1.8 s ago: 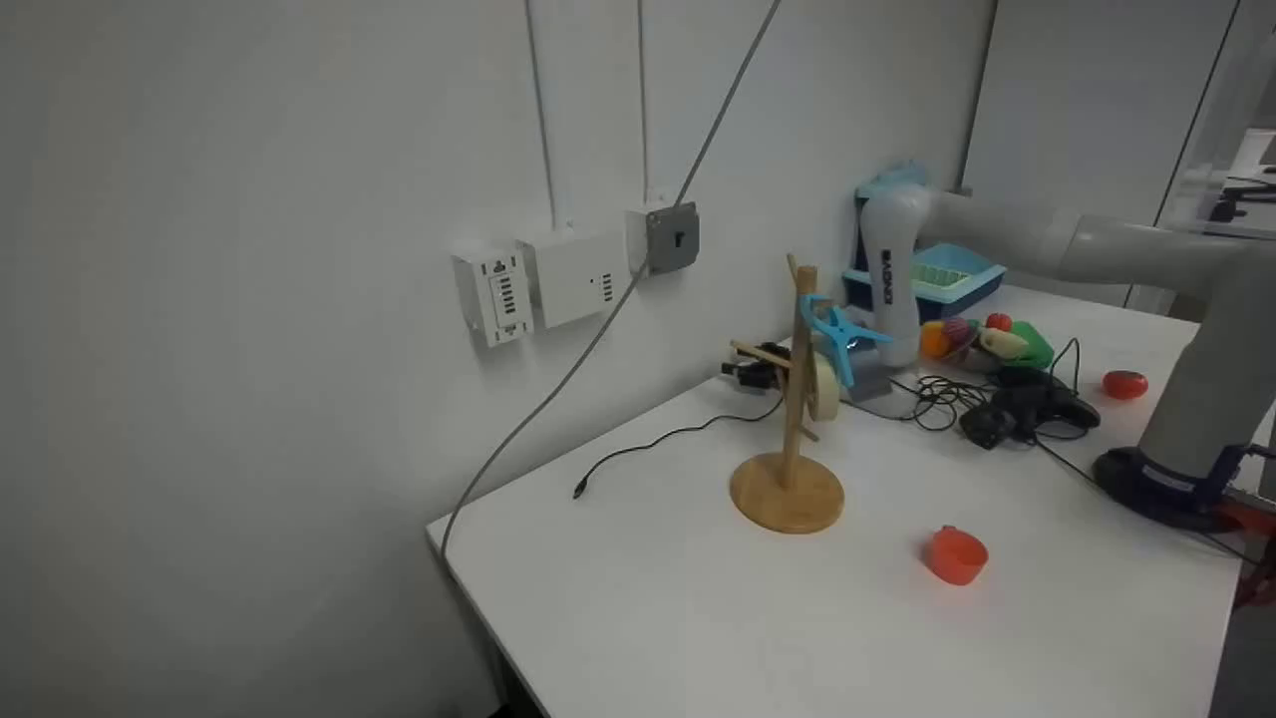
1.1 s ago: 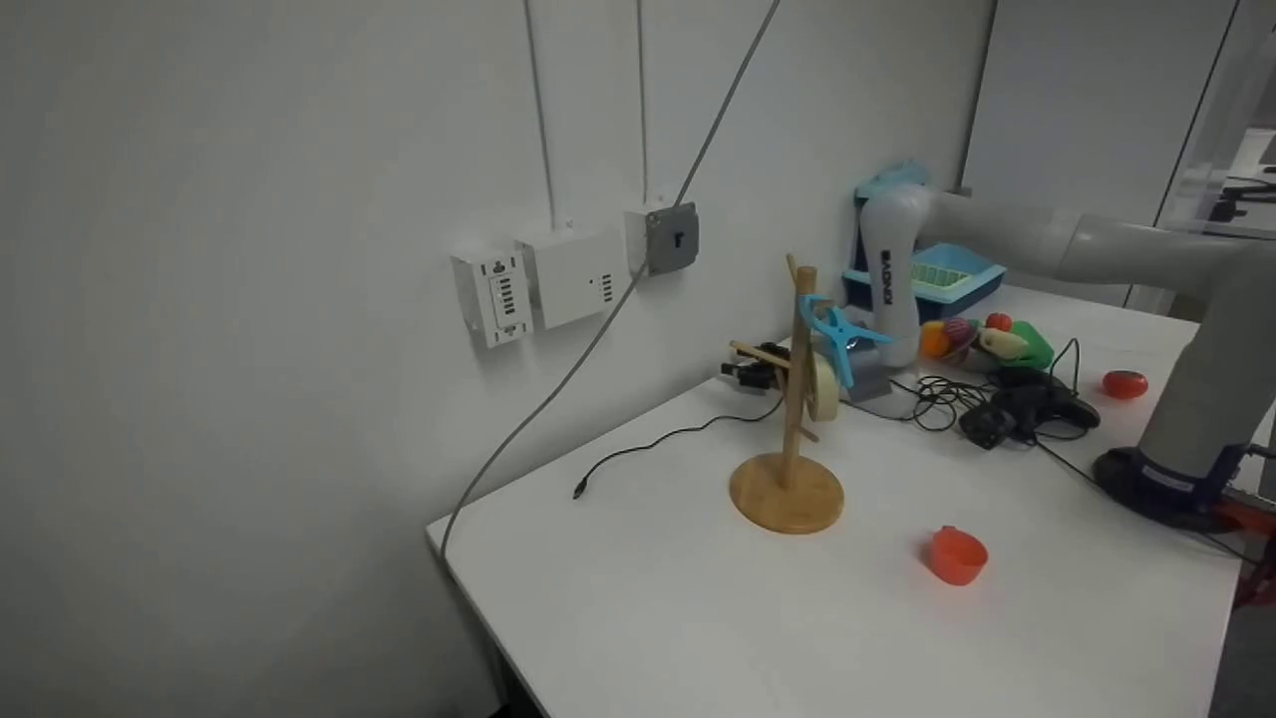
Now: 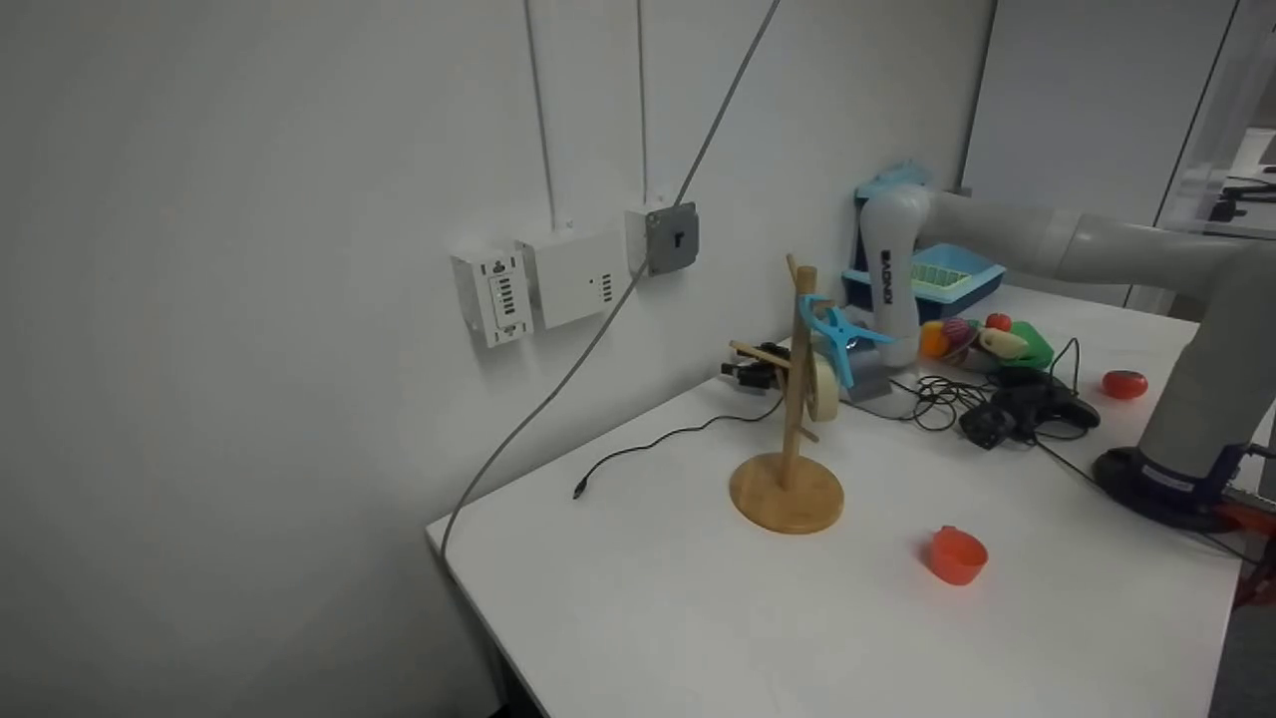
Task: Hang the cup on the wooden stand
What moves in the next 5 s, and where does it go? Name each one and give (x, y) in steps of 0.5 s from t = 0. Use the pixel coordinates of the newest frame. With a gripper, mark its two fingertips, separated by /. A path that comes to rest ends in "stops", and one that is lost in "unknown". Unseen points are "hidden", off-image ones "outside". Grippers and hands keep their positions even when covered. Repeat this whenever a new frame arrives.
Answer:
gripper: outside outside outside (1255, 372)/(1229, 415) (1255, 382)/(1230, 427) (1242, 431)/(1221, 481) (1176, 466)/(1163, 521) (1124, 478)/(1118, 538) (1125, 479)/(1119, 538) (1127, 486)/(1121, 546) (1127, 504)/(1120, 564)

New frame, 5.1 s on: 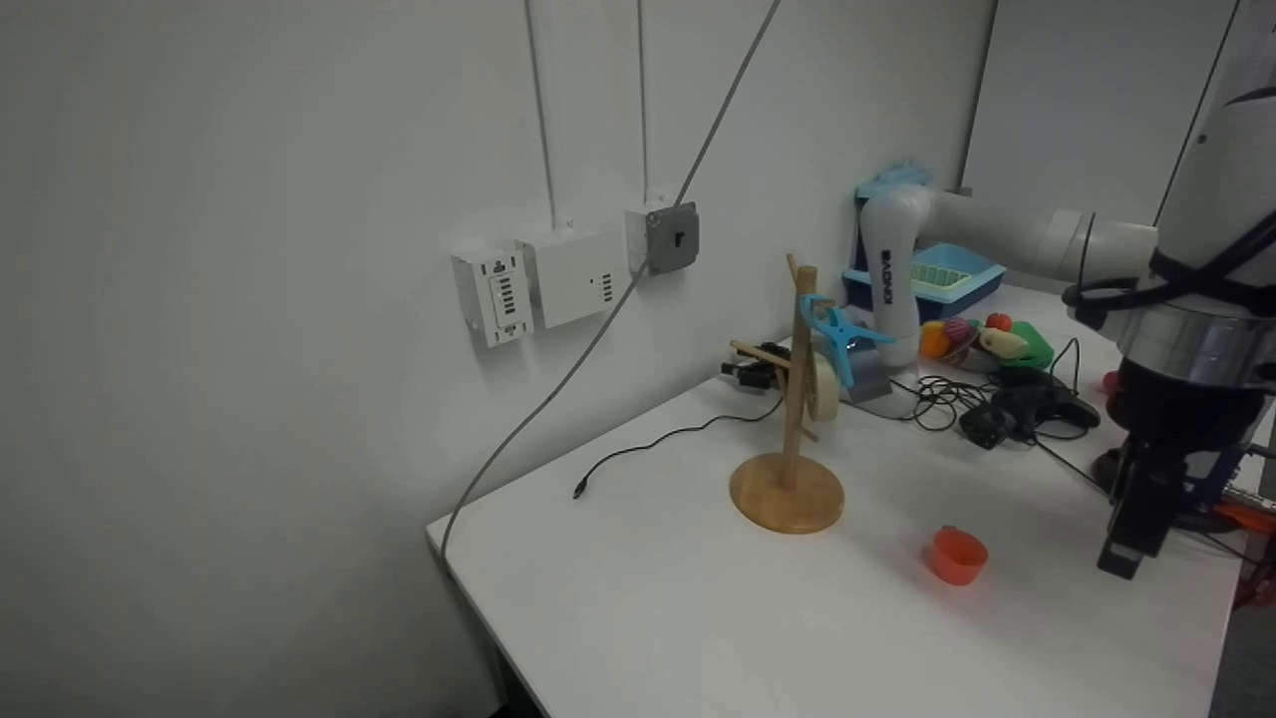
red cup: (957, 554) (957, 554) (957, 554) (957, 554) (957, 554) (957, 554) (957, 554) (957, 555) (959, 567) (943, 570) (919, 587)
gripper: (1123, 507)/(1115, 567) (1087, 515)/(1076, 574) (1039, 516)/(1026, 572) (1003, 519)/(985, 571) (990, 537)/(971, 588) (990, 554)/(971, 606) (976, 553)/(956, 603) (964, 562)/(945, 606) (953, 584)/(946, 600) (937, 585)/(935, 587) (918, 609)/(918, 612)

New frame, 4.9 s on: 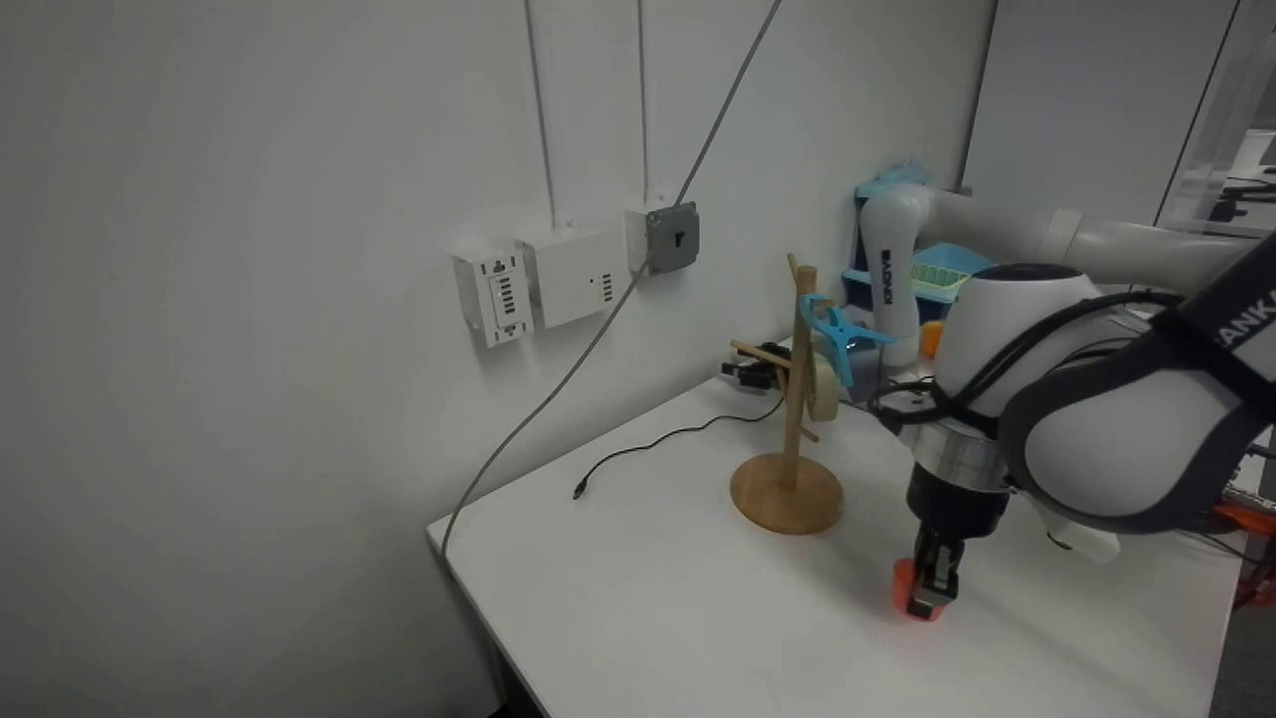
red cup: (919, 588) (917, 577) (919, 574) (912, 544) (939, 506) (946, 496) (927, 493) (924, 463) (941, 404) (939, 355) (942, 359)
gripper: (919, 608)/(919, 611) (926, 599)/(928, 602) (928, 594)/(930, 598) (925, 566)/(927, 569) (957, 521)/(961, 523) (972, 513)/(976, 515) (953, 510)/(957, 513) (957, 478)/(962, 480) (978, 415)/(984, 416) (976, 366)/(982, 367) (977, 373)/(983, 374)

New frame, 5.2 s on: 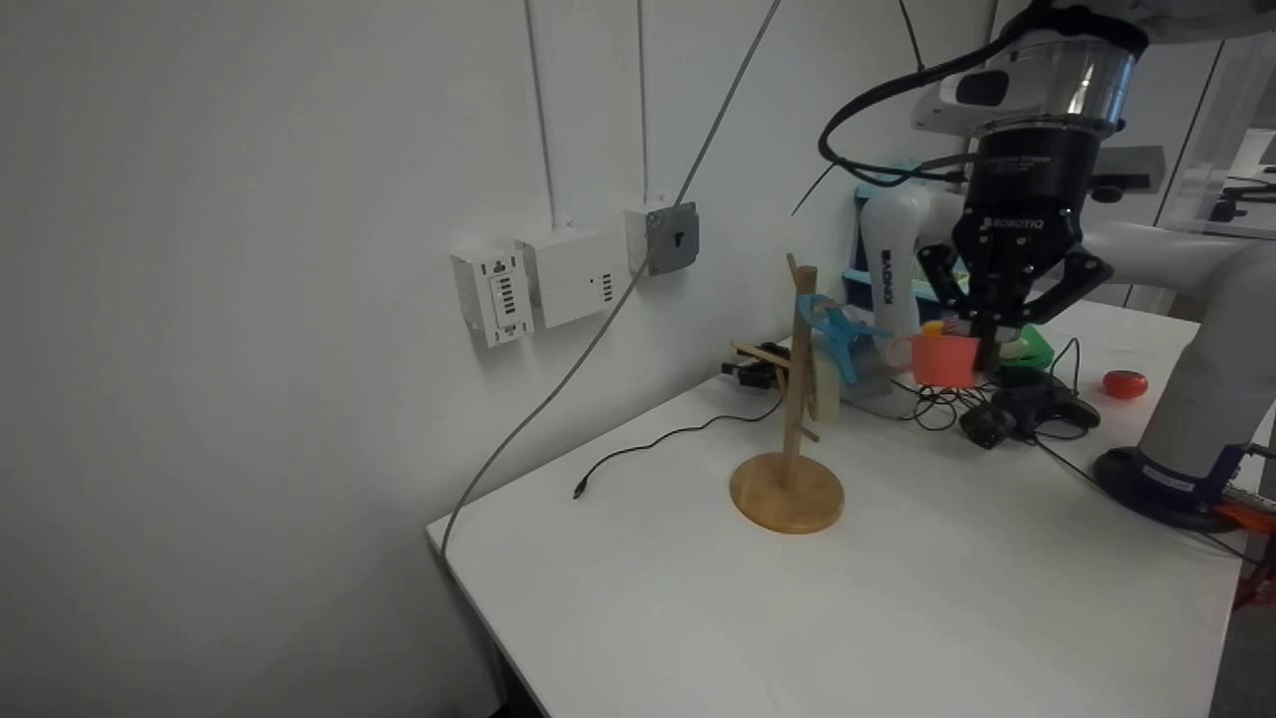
red cup: (943, 361) (990, 330) (969, 317) (919, 315) (898, 313) (884, 310) (871, 304) (864, 303) stops
gripper: (978, 370)/(984, 372) (1034, 336)/(1042, 336) (1006, 323)/(1012, 323) (952, 325)/(958, 325) (939, 303)/(945, 303) (920, 313)/(926, 313) (902, 310)/(907, 310) (895, 306)/(900, 306) (890, 308)/(895, 308) (894, 305)/(899, 305) (884, 305)/(918, 305)

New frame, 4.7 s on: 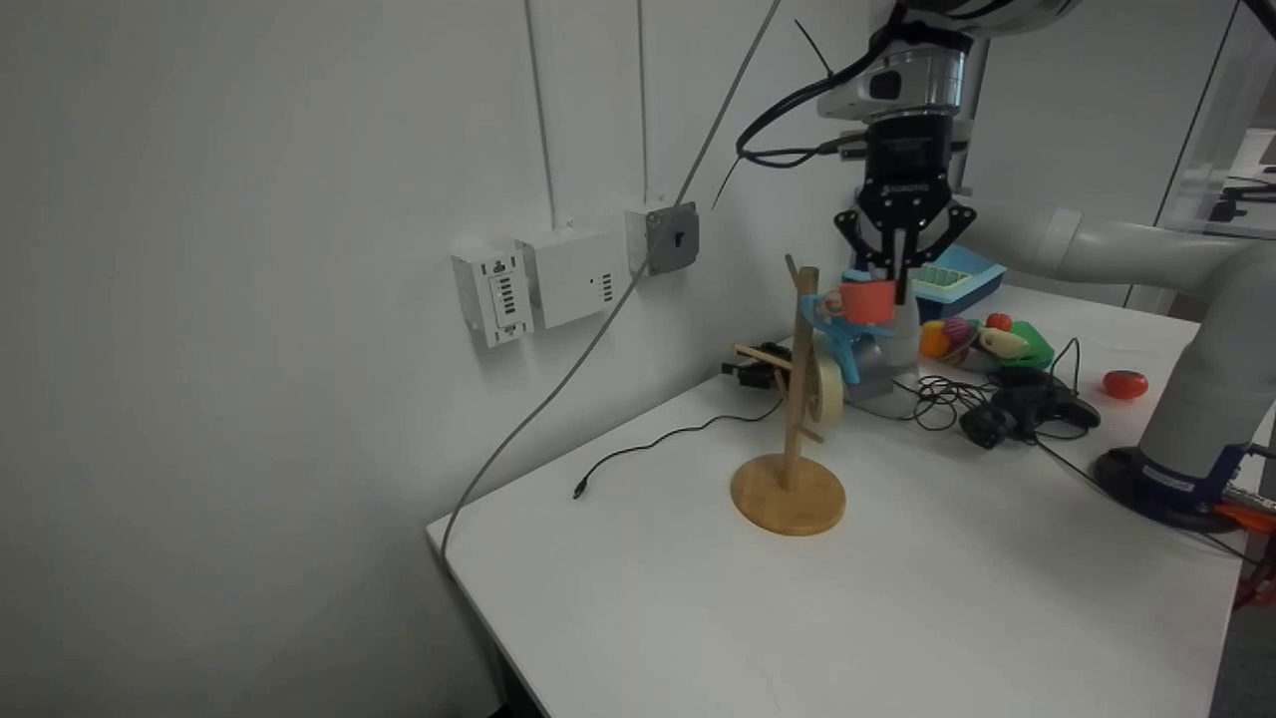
red cup: (865, 303) (852, 315) (838, 328) (825, 339) stops
gripper: (895, 305)/(902, 305) (873, 301)/(931, 302) (858, 278)/(948, 280) (863, 235)/(959, 237) (861, 199)/(957, 212) (862, 208)/(945, 235) (873, 256)/(945, 294) (866, 239)/(923, 287) (872, 219)/(913, 274) (881, 248)/(920, 302) (878, 266)/(918, 322)

